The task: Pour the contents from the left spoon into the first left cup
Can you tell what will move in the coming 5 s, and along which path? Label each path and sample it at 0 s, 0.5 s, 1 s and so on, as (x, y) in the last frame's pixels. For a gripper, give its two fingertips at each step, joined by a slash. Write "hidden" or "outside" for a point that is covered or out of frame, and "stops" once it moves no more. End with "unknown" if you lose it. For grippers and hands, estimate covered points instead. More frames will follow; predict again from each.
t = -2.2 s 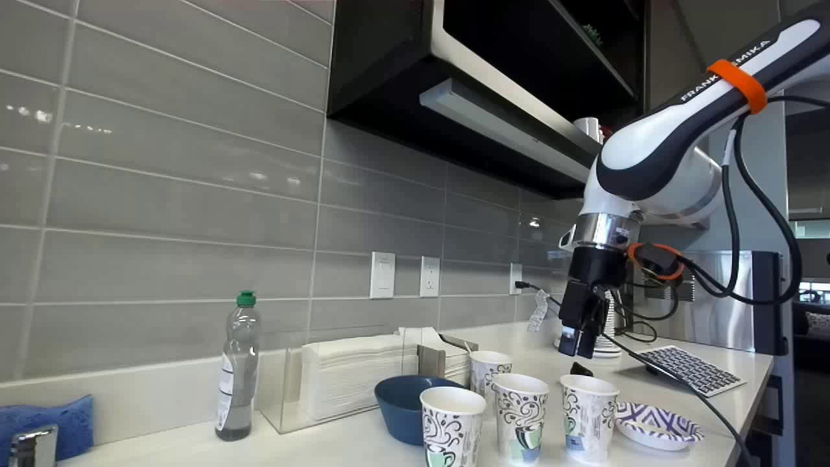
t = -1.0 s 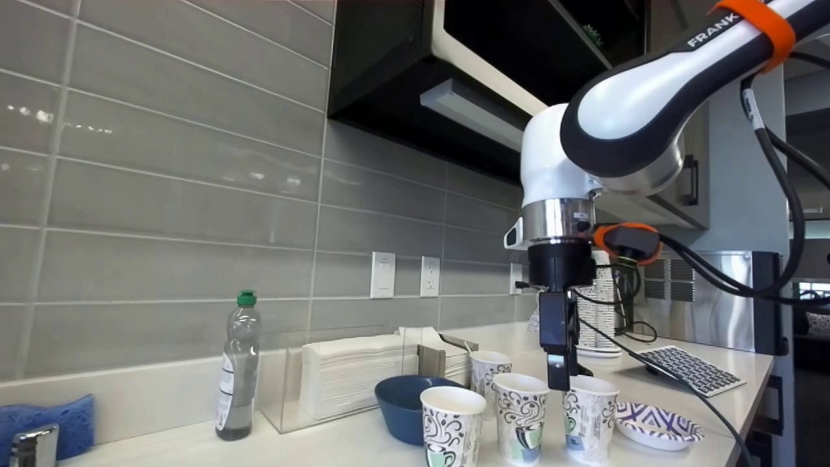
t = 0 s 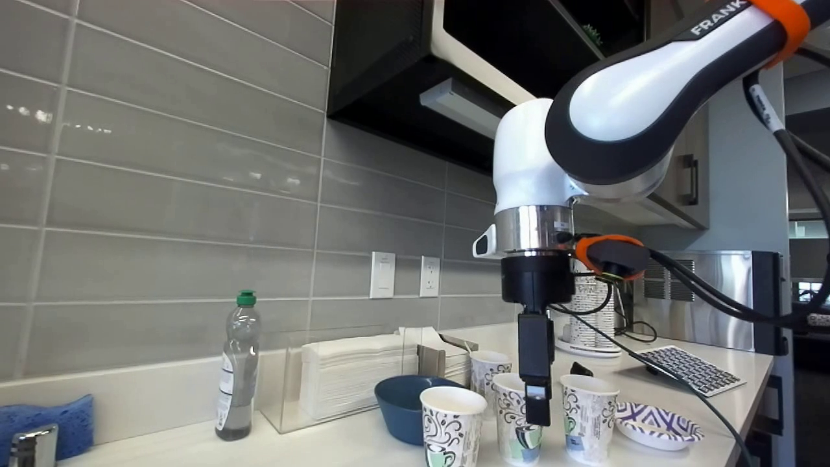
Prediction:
gripper: (541, 398)/(537, 424) (518, 433)/outside (516, 442)/outside outside outside outside outside outside outside outside (531, 462)/outside

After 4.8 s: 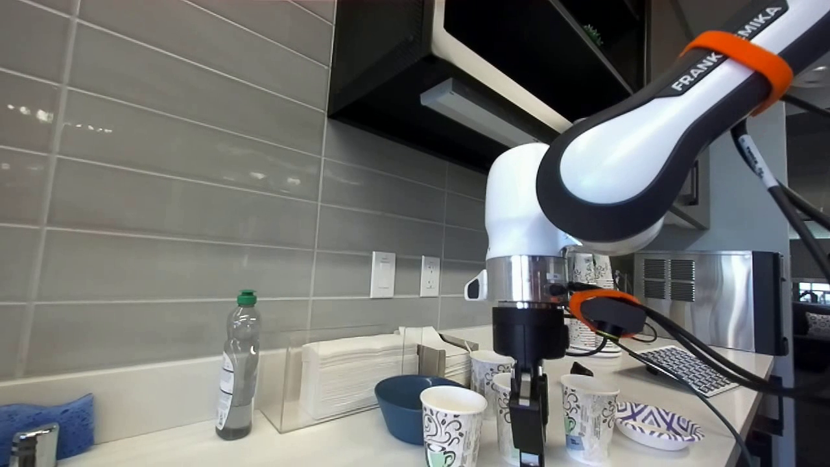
white plastic spoon: hidden hidden hidden (487, 352) (440, 365) (423, 366) (422, 370) (421, 373) (421, 374) (423, 367) (425, 359)
dark brown food pieces: hidden hidden hidden (516, 355) (476, 368) (455, 371) (453, 379) (451, 386) (451, 391) (453, 387) (455, 383)
gripper: outside (526, 436)/(525, 440) (501, 386)/(500, 389) (464, 354)/(462, 355) (427, 365)/(425, 366) (410, 364)/(408, 366) (404, 376)/(402, 378) (406, 376)/(404, 379) (410, 369)/(408, 372) (411, 361)/(409, 365) (413, 350)/(412, 353)

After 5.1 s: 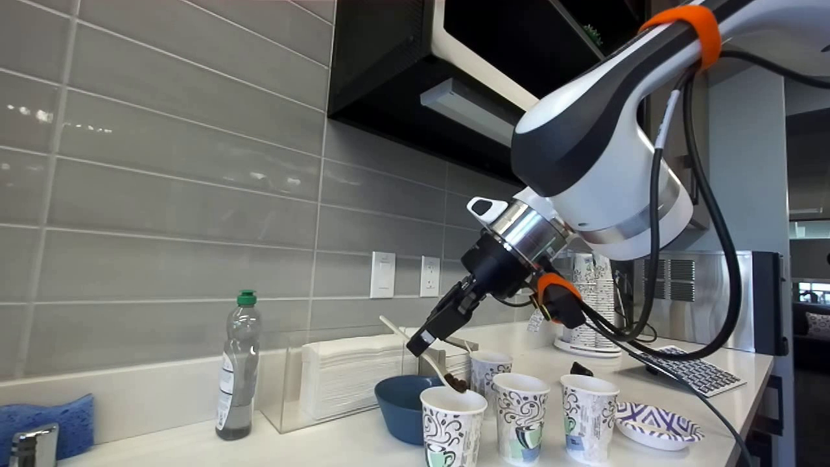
white plastic spoon: (425, 358) (431, 347) (430, 336) (425, 336) (420, 341) (419, 341) (423, 343) (430, 340) (436, 338) stops
gripper: (414, 348)/(413, 352) (420, 335)/(419, 338) (421, 326)/(420, 329) (416, 329)/(415, 332) (413, 333)/(412, 336) (410, 332)/(409, 336) (419, 339)/(418, 343) (426, 337)/(425, 341) (430, 331)/(430, 335) (432, 326)/(431, 329) (434, 318)/(434, 322)

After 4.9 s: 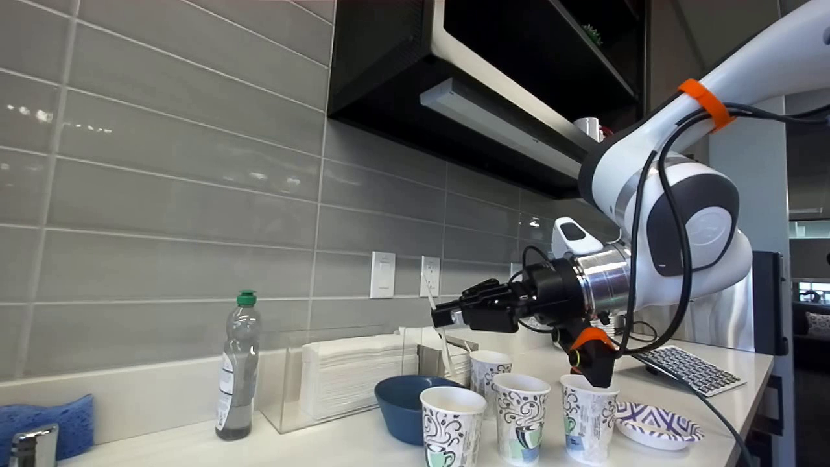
white plastic spoon: (441, 335) (440, 333) (443, 329) (451, 321) (464, 339) (486, 395) (508, 451) (522, 464) (535, 461) hidden hidden
gripper: (434, 320)/(434, 323) (433, 316)/(433, 320) (432, 306)/(432, 310) (441, 296)/(441, 299) (450, 331)/(449, 333) (472, 432)/(471, 436) outside (539, 445)/(537, 448) (543, 442)/(541, 445) outside outside

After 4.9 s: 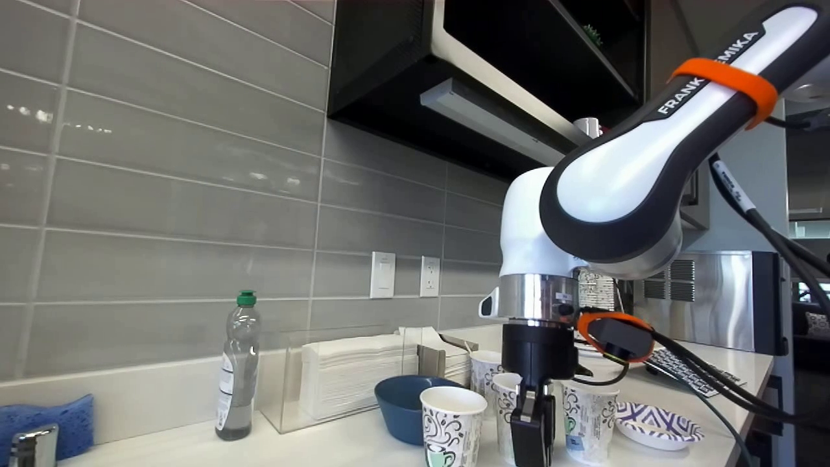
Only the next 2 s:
gripper: outside outside outside outside (558, 459)/outside

